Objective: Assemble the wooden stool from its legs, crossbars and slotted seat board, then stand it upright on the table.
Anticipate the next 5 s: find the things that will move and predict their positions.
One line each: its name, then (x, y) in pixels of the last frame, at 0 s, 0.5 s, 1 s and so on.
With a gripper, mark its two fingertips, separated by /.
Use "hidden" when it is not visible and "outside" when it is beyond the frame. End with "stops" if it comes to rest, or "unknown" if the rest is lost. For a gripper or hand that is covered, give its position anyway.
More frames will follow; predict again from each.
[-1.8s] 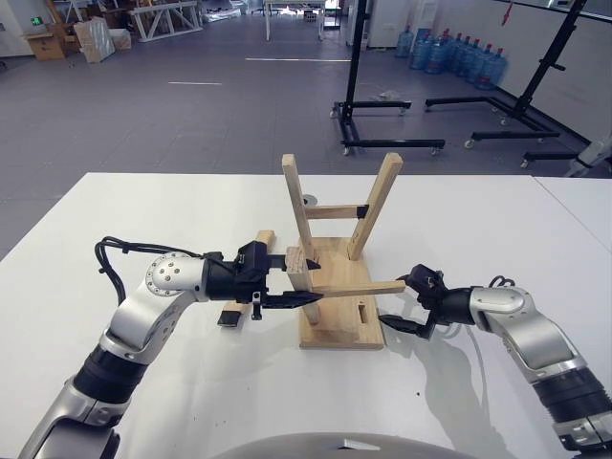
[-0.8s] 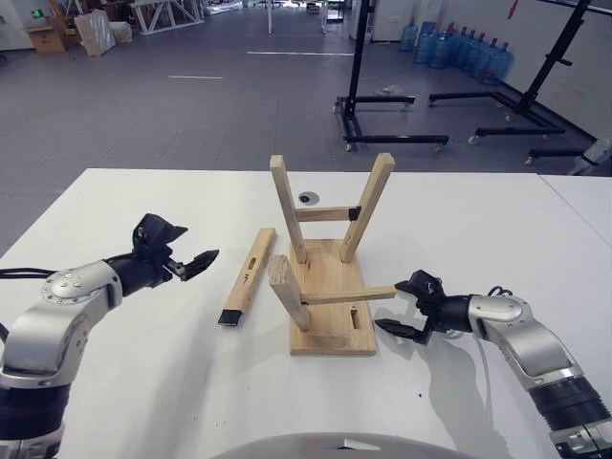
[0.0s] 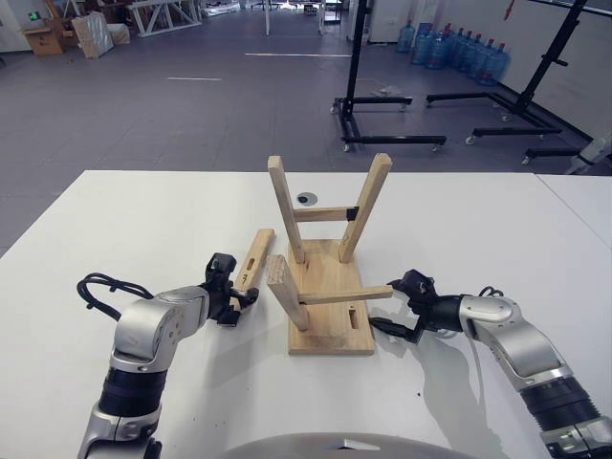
wooden leg with black tip: (248, 276) (244, 273) (289, 208) (334, 143) (373, 112) (388, 125) (386, 127) (390, 135) (415, 163) (440, 223) (436, 254)
left gripper: (228, 285)/(257, 292) (226, 282)/(246, 289) (257, 236)/(278, 245) (287, 191)/(310, 201) (316, 170)/(339, 182) (331, 179)/(354, 192) (330, 180)/(352, 194) (323, 171)/(345, 184) (258, 119)/(283, 125) (189, 131)/(220, 127) (193, 155)/(224, 154)
right gripper: (386, 284)/(368, 320) (386, 285)/(368, 321) (386, 212)/(392, 228) (385, 139)/(416, 135) (369, 96)/(409, 74) (351, 96)/(380, 68) (361, 97)/(382, 77) (371, 102)/(380, 90) (402, 136)/(395, 137) (419, 194)/(421, 205) (415, 226)/(420, 243)

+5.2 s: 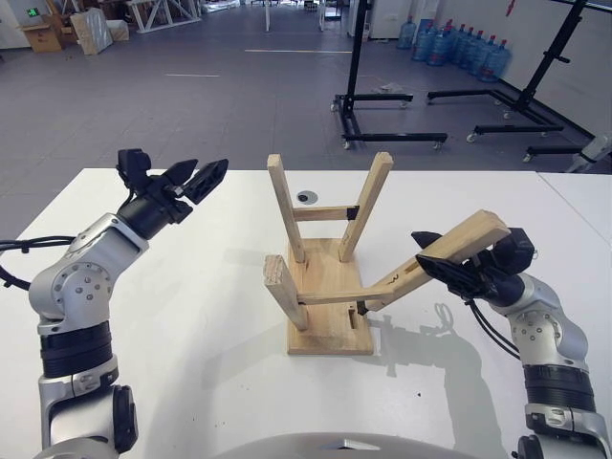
wooden stool frame: (328, 267) (328, 267) (328, 267) (328, 267) (326, 266) (319, 261) (309, 239) stops
wooden leg with black tip: (432, 261) (421, 277) (416, 278) (414, 278) (412, 280) (385, 285) (361, 254) (356, 253) (359, 251) (357, 255) (351, 257)
left gripper: (198, 160)/(229, 160) (200, 161)/(230, 162) (205, 162)/(235, 164) (210, 166)/(241, 168) (212, 167)/(243, 169) (214, 165)/(246, 167) (183, 56)/(241, 77) (229, 57)/(288, 110) (233, 101)/(283, 145) (239, 103)/(288, 149) (265, 117)/(301, 170)
right gripper: (411, 234)/(415, 255) (399, 250)/(404, 273) (393, 251)/(398, 275) (387, 254)/(393, 281) (386, 257)/(391, 284) (359, 266)/(361, 294) (338, 231)/(334, 256) (336, 229)/(329, 252) (340, 226)/(333, 245) (338, 232)/(331, 253) (332, 235)/(325, 257)

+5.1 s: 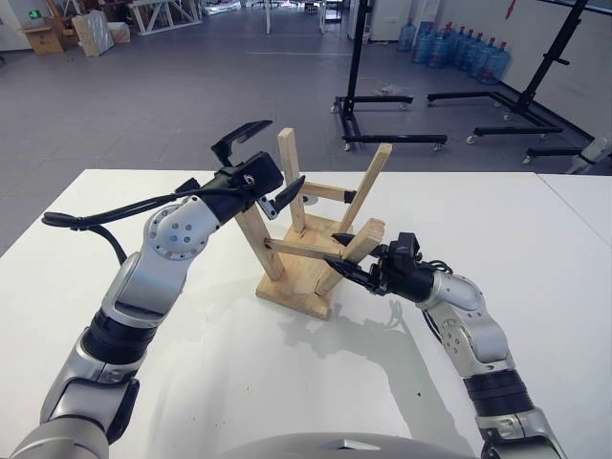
wooden leg with black tip: (350, 257) (347, 253) (344, 251) (341, 251) stops
left gripper: (273, 121)/(305, 176) (314, 164)/(320, 220) (323, 168)/(327, 229) (314, 174)/(320, 233) (310, 180)/(316, 238) (293, 149)/(308, 203) (260, 138)/(289, 184) (148, 25)/(223, 51) (168, 114)/(233, 134) (189, 203)/(244, 218) (191, 220)/(244, 232)
right gripper: (331, 235)/(323, 257) (329, 231)/(320, 252) (326, 229)/(318, 252) (324, 230)/(316, 251) (324, 231)/(316, 252) (324, 232)/(314, 251) (321, 232)/(311, 251) stops

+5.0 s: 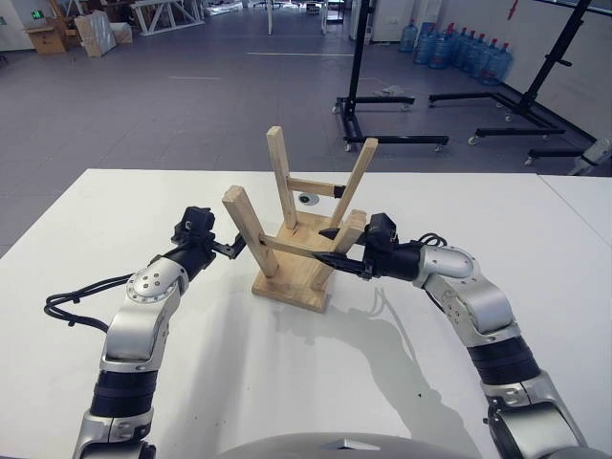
wooden stool frame: (300, 229) (308, 223) (324, 233) (326, 234) (314, 242) (324, 232) (326, 228) (329, 227) (334, 230) (330, 235) (324, 238)
wooden leg with black tip: (338, 249) (348, 229) (371, 251) (374, 251) (312, 274) (284, 255) (271, 247) (273, 247) (295, 255) (286, 252) (268, 246)
left gripper: (191, 220)/(244, 232) (210, 234)/(266, 249) (201, 216)/(251, 235) (213, 199)/(243, 232) (225, 193)/(276, 208) (268, 171)/(298, 187) (244, 73)/(270, 97) (239, 191)/(253, 228) (272, 221)/(294, 265) (278, 213)/(296, 246) (275, 206)/(285, 224)
right gripper: (318, 231)/(312, 253) (316, 236)/(303, 266) (367, 248)/(352, 284) (417, 193)/(394, 226) (337, 244)/(320, 282) (447, 145)/(438, 181) (447, 148)/(453, 181) (415, 184)/(422, 217) (395, 199)/(399, 232) (389, 206)/(389, 232) (386, 213)/(382, 229)

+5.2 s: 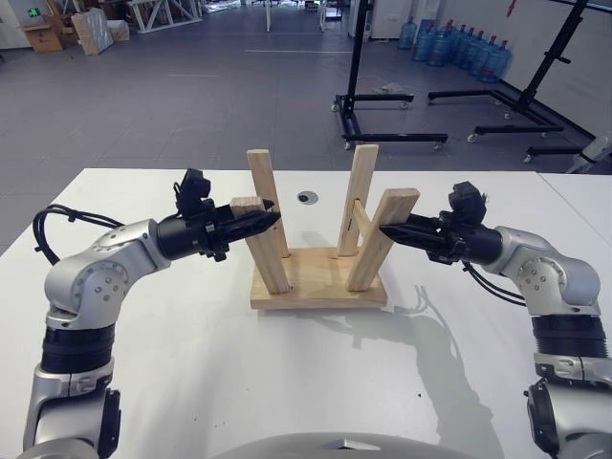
wooden stool frame: (321, 240) (321, 266) (324, 283) (323, 280) (321, 280) (320, 280) (320, 278) (319, 250) (317, 209) (314, 202) (312, 195)
wooden leg with black tip: (261, 244) (262, 240) (267, 248) (265, 246) (265, 246) (265, 246) (265, 243) (266, 215) (266, 183) (264, 200) (262, 216)
left gripper: (274, 203)/(281, 215) (268, 188)/(279, 184) (264, 203)/(274, 187) (170, 234)/(193, 234) (182, 280)/(206, 317) (244, 298)/(264, 345) (262, 304)/(278, 337) (264, 267)/(272, 279) (260, 202)/(267, 198) (259, 191)/(265, 178) (259, 181)/(263, 157)
right gripper: (385, 216)/(380, 228) (371, 202)/(364, 198) (362, 202)/(360, 184) (474, 215)/(457, 207) (471, 269)/(456, 294) (404, 291)/(393, 332) (384, 291)/(370, 327) (378, 261)/(369, 276) (374, 203)/(368, 197) (367, 197)/(364, 177) (360, 191)/(360, 157)

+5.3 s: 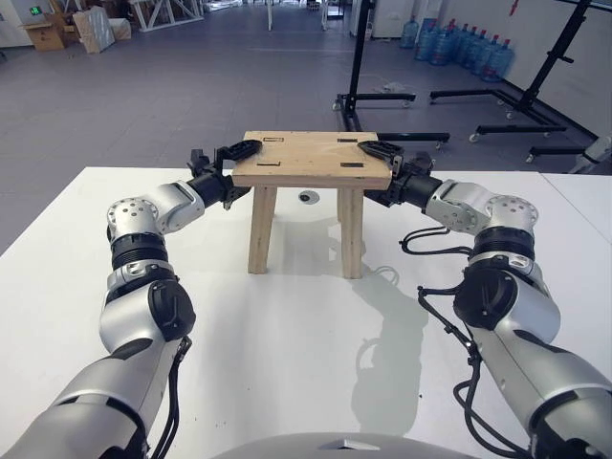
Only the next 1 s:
left gripper: (258, 174)/(262, 144) (149, 205)/(194, 187) (147, 225)/(200, 215)
right gripper: (356, 187)/(358, 144) (439, 198)/(402, 185) (451, 223)/(400, 218)

